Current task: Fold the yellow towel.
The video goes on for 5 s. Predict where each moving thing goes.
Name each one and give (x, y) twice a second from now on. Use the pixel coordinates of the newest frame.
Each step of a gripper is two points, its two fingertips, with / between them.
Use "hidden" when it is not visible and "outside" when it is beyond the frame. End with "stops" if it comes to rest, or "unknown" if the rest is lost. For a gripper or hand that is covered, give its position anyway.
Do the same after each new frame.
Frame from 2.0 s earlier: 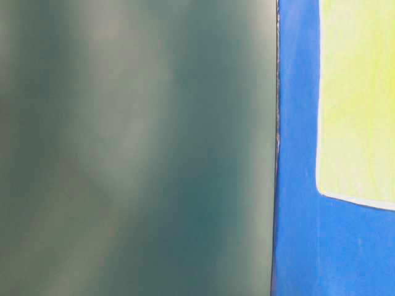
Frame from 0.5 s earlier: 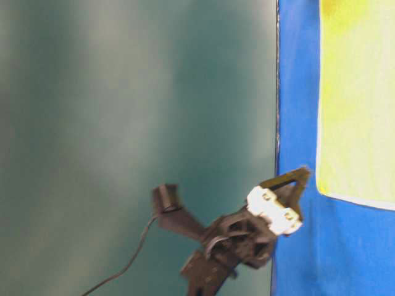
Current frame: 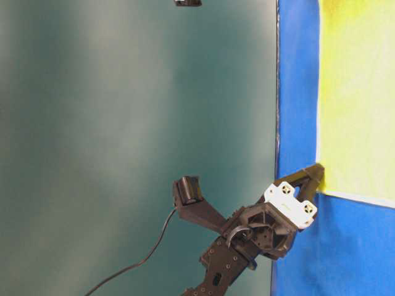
yellow towel: (357, 102) (346, 101) (342, 99) (358, 100) (377, 109) (382, 105) stops
robot's left gripper: (310, 176)/(319, 168) (293, 172)/(296, 170) (277, 167)/(280, 166) (319, 161)/(324, 161) outside outside (390, 142)/outside (314, 140)/(355, 143) (321, 144)/(359, 142) (352, 162)/(379, 160) (371, 168)/(379, 170)

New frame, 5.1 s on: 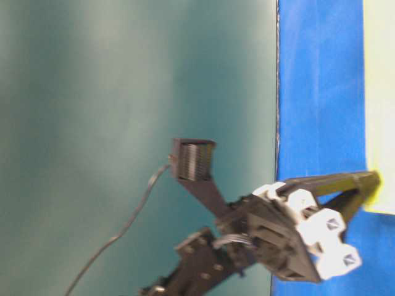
yellow towel: (380, 105) (319, 104) (315, 100) (300, 43) (299, 36) (284, 21) (288, 12) (328, 41) (348, 66) (350, 72) (351, 76)
robot's left gripper: (360, 164)/(367, 165) (236, 150)/(240, 151) (230, 143)/(234, 143) (237, 48)/(240, 45) outside outside outside outside outside outside (341, 84)/outside
robot's right gripper: outside outside outside (213, 13)/(209, 7) (206, 76)/(202, 69) (201, 43)/(197, 37) (212, 10)/(207, 4) (246, 87)/(242, 81) (255, 108)/(251, 101) (265, 105)/(256, 91) (264, 112)/(250, 93)

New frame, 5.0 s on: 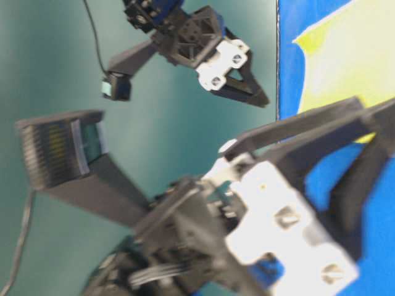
robot's left gripper: (342, 84)/outside (182, 152)/(192, 161) (145, 243)/(147, 259) (149, 250)/(150, 267) (170, 160)/(178, 150) (248, 132)/(264, 113) (281, 129)/(296, 112) (295, 124)/(299, 120) (278, 120)/(282, 116) (259, 122)/(262, 119) (275, 129)/(279, 127)
robot's right gripper: (265, 112)/(251, 93) (194, 61)/(188, 52) outside outside (224, 16)/(217, 4) (288, 46)/(273, 29) (315, 48)/(299, 31) (312, 40)/(306, 34) (303, 42)/(297, 36) (271, 43)/(267, 37) (280, 29)/(274, 26)

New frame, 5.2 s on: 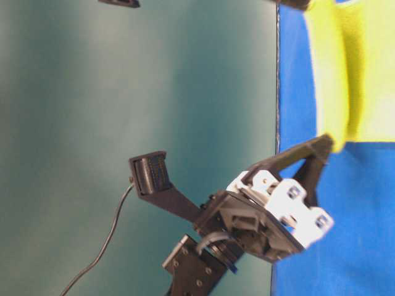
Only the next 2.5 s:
yellow towel: (354, 72) (370, 76) stops
robot's left gripper: (311, 129)/(317, 128) (370, 133)/(380, 133) outside (383, 124)/outside (270, 129)/(307, 139) (158, 224)/(169, 256)
robot's right gripper: (307, 6)/(300, 7) outside outside outside outside outside

